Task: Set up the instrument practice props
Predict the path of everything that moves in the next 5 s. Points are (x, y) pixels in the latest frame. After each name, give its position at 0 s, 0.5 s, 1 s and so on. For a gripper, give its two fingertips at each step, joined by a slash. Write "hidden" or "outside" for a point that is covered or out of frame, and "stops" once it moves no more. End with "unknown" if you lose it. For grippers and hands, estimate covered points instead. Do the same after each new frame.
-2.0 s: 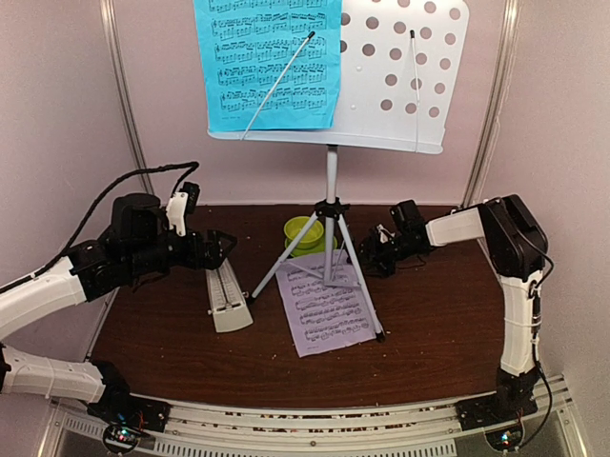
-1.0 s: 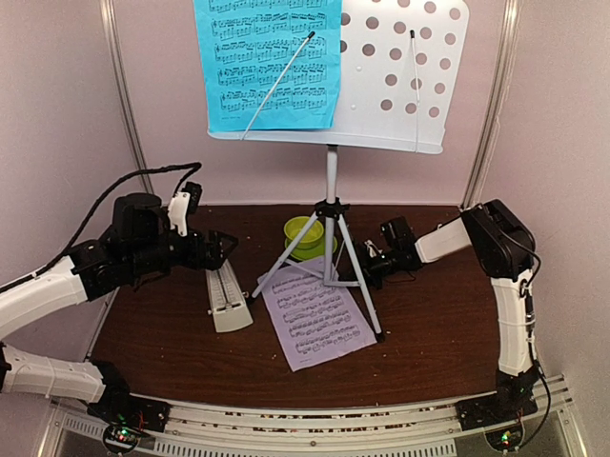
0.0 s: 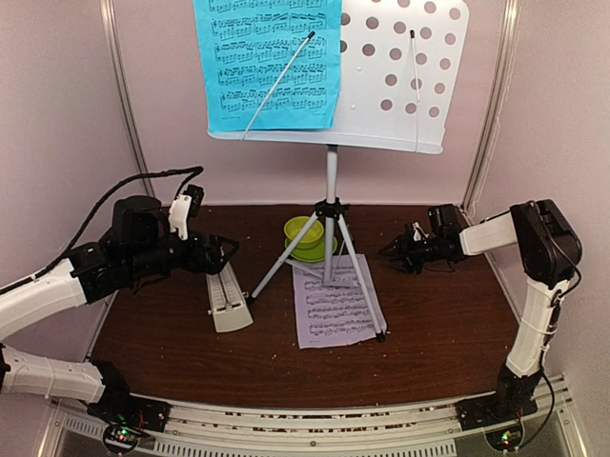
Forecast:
pink sheet music: (336, 300) (336, 300) (336, 300) (336, 300) (334, 299) (333, 299) (333, 300) (333, 300) (334, 300) (365, 283) (418, 258)
robot's left gripper: (207, 238)/(238, 245) (249, 275)/(269, 293) (291, 312)/(302, 326) (295, 318)/(304, 330) (300, 321)/(307, 330) (302, 320)/(308, 329) (306, 318)/(311, 327) (307, 319)/(311, 327) (307, 319)/(312, 327) (301, 294)/(313, 313) (300, 261)/(316, 283)
robot's right gripper: (379, 253)/(385, 262) (374, 267)/(384, 278) (374, 271)/(384, 282) (368, 274)/(379, 284) (357, 275)/(365, 286) (363, 285)/(374, 296) (355, 301)/(365, 311) (349, 292)/(359, 304) (345, 282)/(349, 287) (380, 267)/(380, 267) (427, 241)/(428, 241)

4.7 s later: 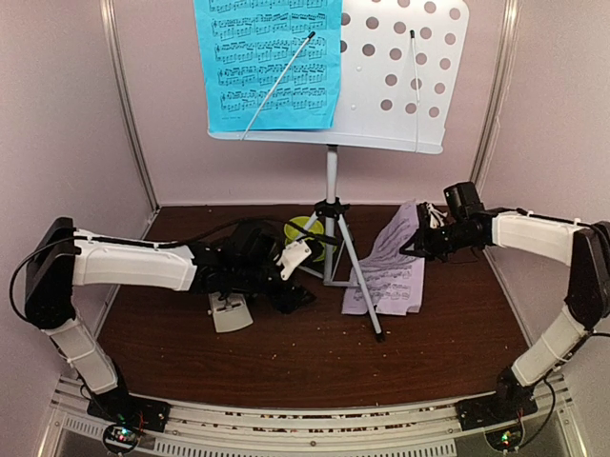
pink sheet music: (391, 268) (442, 248) (442, 205) (437, 161) (420, 123) (408, 105) (385, 84) (343, 68) (324, 53) (324, 46) (325, 44)
robot's left gripper: (300, 278)/(314, 299) (303, 246)/(320, 270) (302, 209)/(320, 249) (330, 161)/(345, 203) (359, 123)/(372, 150) (364, 102)/(369, 111) (345, 63)/(345, 63) (307, 58)/(307, 58) (280, 37)/(280, 37) (288, 32)/(288, 32) (289, 31)/(289, 31)
robot's right gripper: (401, 251)/(401, 251) (442, 239)/(442, 239) (459, 248)/(459, 247) (470, 162)/(470, 162) (454, 124)/(454, 124) (441, 103)/(441, 103) (445, 50)/(451, 55) (439, 82)/(454, 90) (419, 83)/(432, 93) (408, 68)/(418, 77) (403, 73)/(406, 75)

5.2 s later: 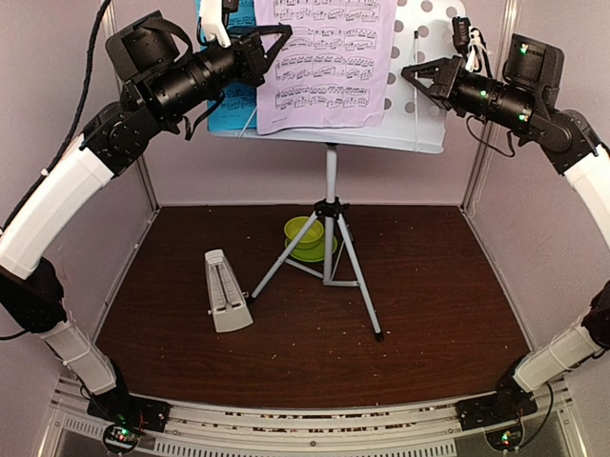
pink sheet music: (325, 44) (333, 41) (352, 39) (373, 43) (388, 56) (396, 62) stops
robot's left gripper: (289, 31)/(289, 31) (294, 27)/(294, 27) (317, 24)/(317, 24) (338, 26)/(338, 26) (358, 40)/(358, 40) (364, 47)/(366, 48) (357, 44)/(373, 54) (318, 32)/(348, 51) (257, 66)/(291, 80) (190, 137)/(224, 132) (183, 210)/(223, 201)
robot's right gripper: (404, 72)/(404, 73) (399, 70)/(400, 70) (398, 68)/(399, 68) (397, 69)/(397, 69) (398, 70)/(398, 70) (398, 71)/(398, 71) (395, 73)/(401, 75) (422, 61)/(436, 69) (452, 99)/(471, 107) (436, 180)/(462, 185) (418, 241)/(448, 245)

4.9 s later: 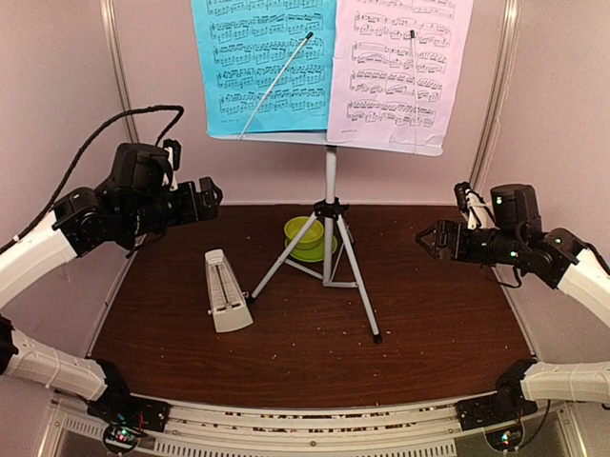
white metronome: (227, 295) (227, 295) (227, 295) (227, 295) (229, 299) (248, 320) (275, 314) (290, 314) (291, 314) (291, 314) (297, 315)
robot's left gripper: (181, 203)/(221, 194) (192, 248)/(232, 240) (199, 264)/(238, 258) (204, 270)/(230, 266) (210, 275)/(233, 274) (228, 290)/(252, 294) (260, 280)/(284, 285) (275, 274)/(315, 284) (257, 272)/(296, 281) (229, 296)/(254, 297) (262, 324)/(279, 326)
robot's right gripper: (418, 237)/(448, 242) (419, 245)/(452, 254) (418, 234)/(450, 245) (413, 231)/(444, 241) (411, 231)/(440, 238) (412, 234)/(439, 239) (410, 234)/(435, 240) (403, 235)/(429, 242) (401, 224)/(430, 232) (403, 223)/(429, 234) (390, 232)/(417, 243)

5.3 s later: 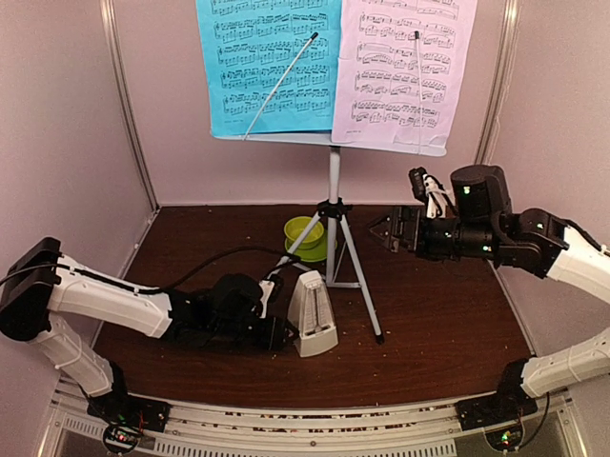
white metronome: (312, 318) (312, 318) (312, 318) (312, 319) (315, 331) (314, 342) (312, 352) stops
robot's left gripper: (281, 330)/(297, 334) (250, 330)/(265, 333) (248, 326)/(267, 336) (255, 329)/(275, 345) (266, 328)/(287, 360) (276, 349)/(295, 383) (280, 351)/(301, 384) (284, 360)/(304, 392) (280, 364)/(296, 389) stops
robot's right gripper: (364, 230)/(396, 239) (306, 264)/(348, 263) (290, 282)/(331, 280) (300, 298)/(325, 293) (303, 308)/(326, 298) (302, 321)/(322, 308) (307, 334)/(324, 319) stops

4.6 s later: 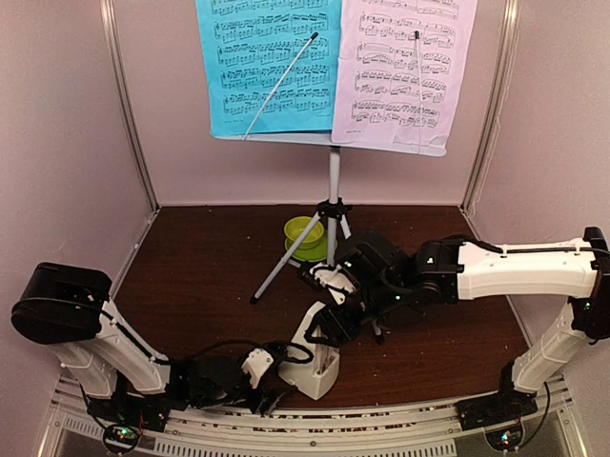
white metronome: (311, 354) (311, 349) (311, 345) (308, 324) (298, 325) (293, 330) (293, 330) (294, 328) (296, 323) (291, 324) (288, 325)
robot's left gripper: (280, 365)/(296, 388) (280, 366)/(296, 387) (274, 359)/(296, 388) (233, 329)/(265, 352) (209, 324)/(243, 342) (201, 324)/(235, 342) (205, 333)/(232, 345) (237, 332)/(253, 336) (263, 314)/(278, 318) (239, 275)/(269, 283) (260, 280)/(295, 297)
robot's right gripper: (307, 338)/(323, 324) (307, 339)/(323, 324) (308, 333)/(325, 319) (300, 290)/(325, 282) (281, 305)/(309, 297) (288, 303)/(334, 290) (335, 316)/(350, 309) (324, 329)/(331, 326) (316, 344)/(321, 341) (303, 343)/(309, 341) (307, 335)/(316, 332)

